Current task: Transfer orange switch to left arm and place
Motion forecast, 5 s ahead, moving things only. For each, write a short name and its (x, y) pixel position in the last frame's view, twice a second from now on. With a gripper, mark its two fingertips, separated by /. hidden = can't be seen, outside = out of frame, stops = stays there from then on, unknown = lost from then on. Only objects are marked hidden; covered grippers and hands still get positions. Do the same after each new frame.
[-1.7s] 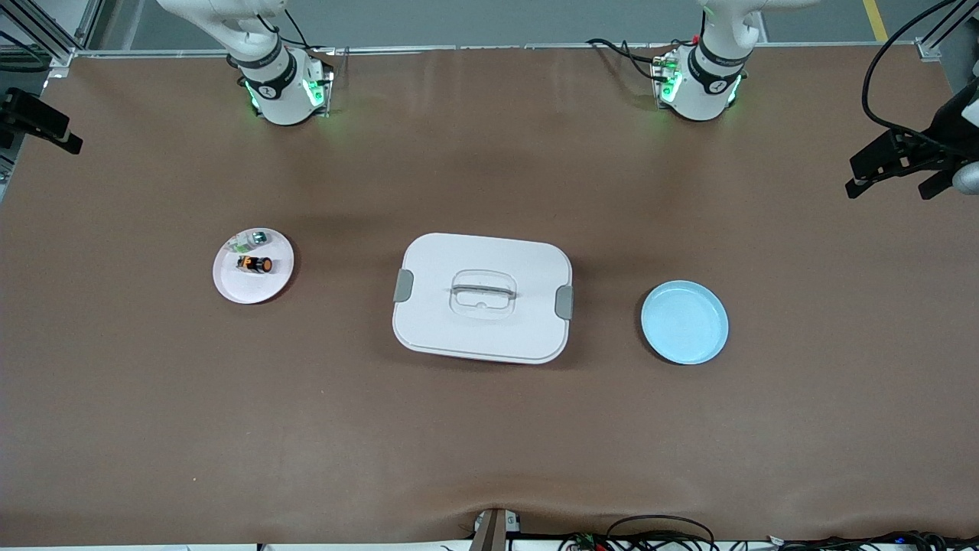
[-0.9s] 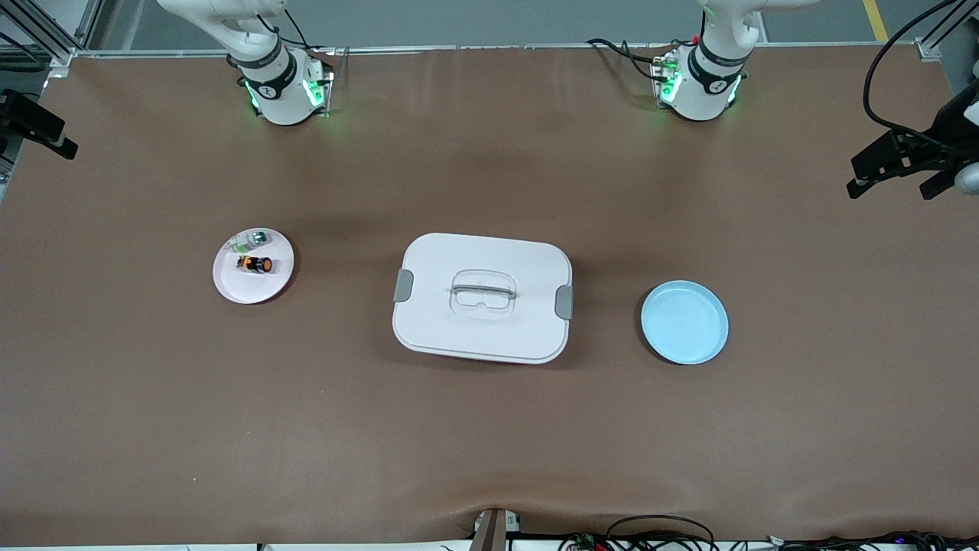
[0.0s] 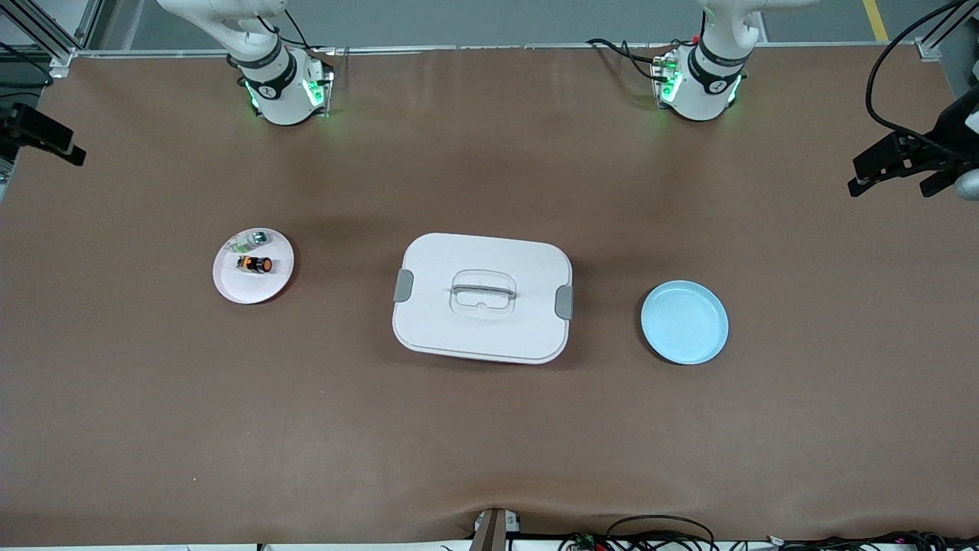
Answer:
robot's right gripper: (21, 156)/(84, 161) (51, 188)/(110, 186) (95, 238)/(145, 237) (108, 264)/(154, 264) (165, 270)/(204, 277) (203, 270)/(238, 278) (225, 268)/(260, 275) (218, 268)/(254, 273) (221, 263)/(256, 269) (227, 261)/(261, 267) (230, 260)/(264, 266)

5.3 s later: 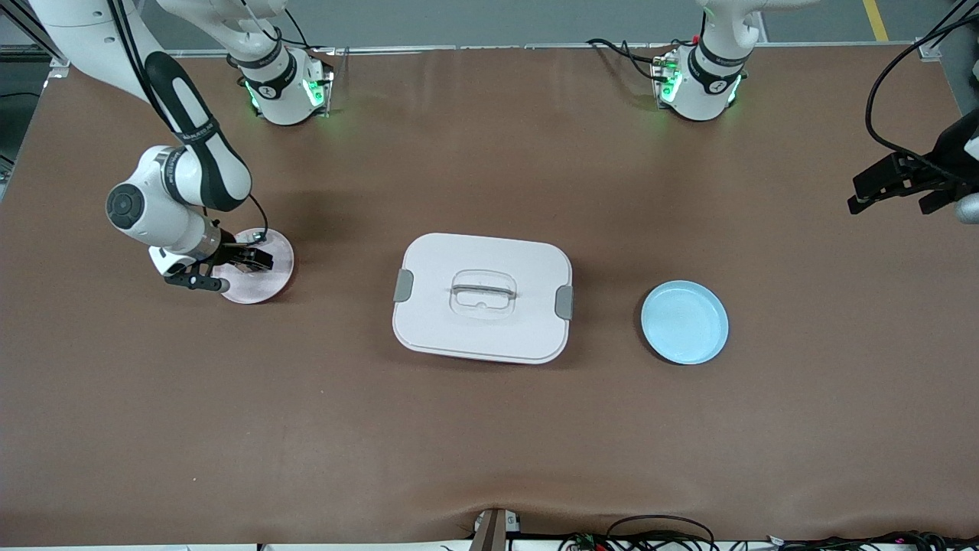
orange and black switch: (254, 263) (255, 261) (256, 259) (257, 256) (272, 253) (286, 249) (385, 223) (448, 217) (492, 195) (536, 173) (569, 156)
robot's left gripper: (854, 208)/(920, 208) (856, 210)/(922, 209) (856, 210)/(922, 210) (858, 211)/(924, 210) (855, 207)/(916, 209) (828, 173)/(864, 180) (743, 146)/(777, 156) (675, 139)/(709, 155) (613, 139)/(649, 157) (575, 154)/(609, 169) (570, 164)/(603, 178)
robot's right gripper: (233, 261)/(268, 266) (234, 262)/(269, 263) (237, 260)/(269, 261) (244, 254)/(269, 255) (235, 248)/(260, 253) (281, 234)/(303, 250) (384, 204)/(403, 234) (454, 201)/(463, 241) (497, 188)/(499, 234) (541, 173)/(539, 221) (579, 144)/(577, 193)

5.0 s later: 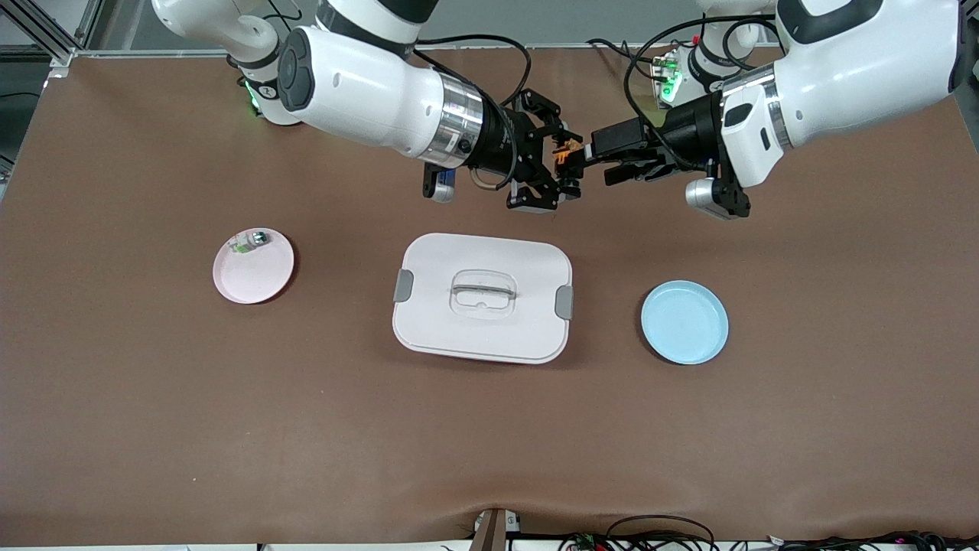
orange and black switch: (569, 156) (572, 155) (571, 155) (574, 160) (584, 163) (592, 173) (616, 180) (677, 180) (732, 196) (745, 228) (739, 259)
robot's left gripper: (570, 164)/(603, 178) (562, 160)/(598, 175) (549, 156)/(582, 171) (553, 159)/(581, 171) (561, 159)/(578, 166) (570, 164)/(586, 171) (584, 165)/(600, 171) (657, 155)/(671, 159) (709, 186)/(727, 182) (723, 230)/(736, 215) (724, 266)/(728, 247)
robot's right gripper: (579, 144)/(577, 193) (584, 140)/(582, 189) (586, 139)/(583, 189) (591, 142)/(588, 192) (599, 141)/(596, 190) (599, 131)/(593, 197) (563, 158)/(563, 222) (439, 203)/(462, 253) (286, 225)/(330, 246) (152, 235)/(203, 238) (91, 220)/(151, 226)

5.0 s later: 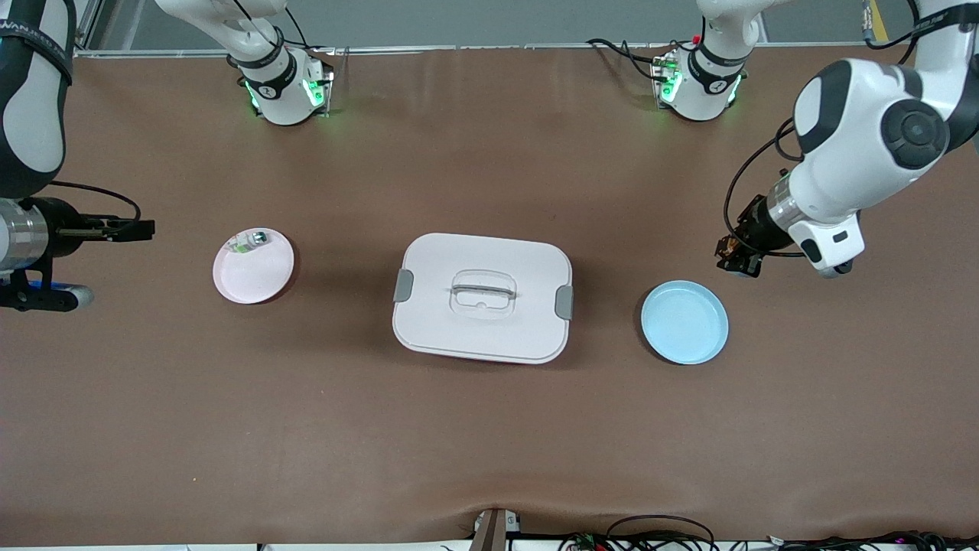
orange and black switch: (739, 259) (728, 265) (716, 285) (702, 305) (691, 309) (689, 312) stops
robot's left gripper: (724, 266)/(728, 247) (717, 274)/(718, 256) (708, 291)/(707, 274) (697, 308)/(696, 292) (685, 313)/(685, 296) (682, 318)/(683, 302) (681, 318)/(682, 302) (680, 333)/(682, 298) (686, 343)/(687, 304) (685, 350)/(686, 311) (678, 346)/(699, 315)
robot's right gripper: (91, 220)/(151, 226) (76, 211)/(135, 219) (79, 216)/(136, 223) (27, 207)/(89, 217) (18, 192)/(81, 200) (25, 195)/(87, 203) (28, 186)/(89, 193) (25, 191)/(87, 196) (19, 194)/(83, 197) (16, 199)/(80, 201) (11, 191)/(76, 194)

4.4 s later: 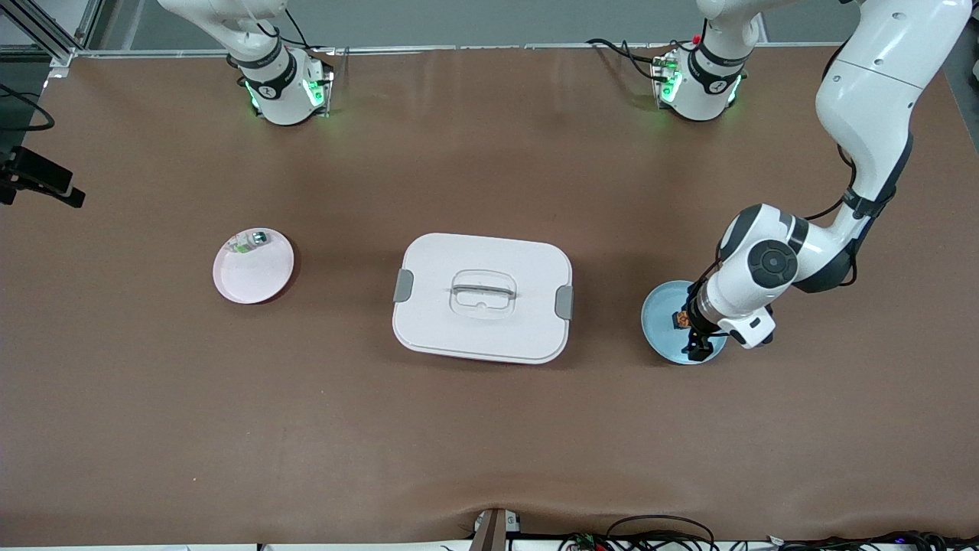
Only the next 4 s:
robot's left gripper: (688, 351)/(687, 311) (680, 347)/(697, 313) (679, 337)/(714, 325) (697, 339)/(736, 336) (723, 339)/(767, 337) (774, 301)/(824, 298) (796, 266)/(852, 263) (813, 242)/(873, 240) (846, 207)/(911, 204)
robot's right gripper: (16, 198)/(81, 201) (12, 194)/(76, 196) (7, 185)/(73, 187) (15, 187)/(79, 189) (16, 187)/(80, 189) (23, 187)/(87, 189) (22, 192)/(87, 193) (41, 194)/(107, 193) (27, 194)/(92, 195)

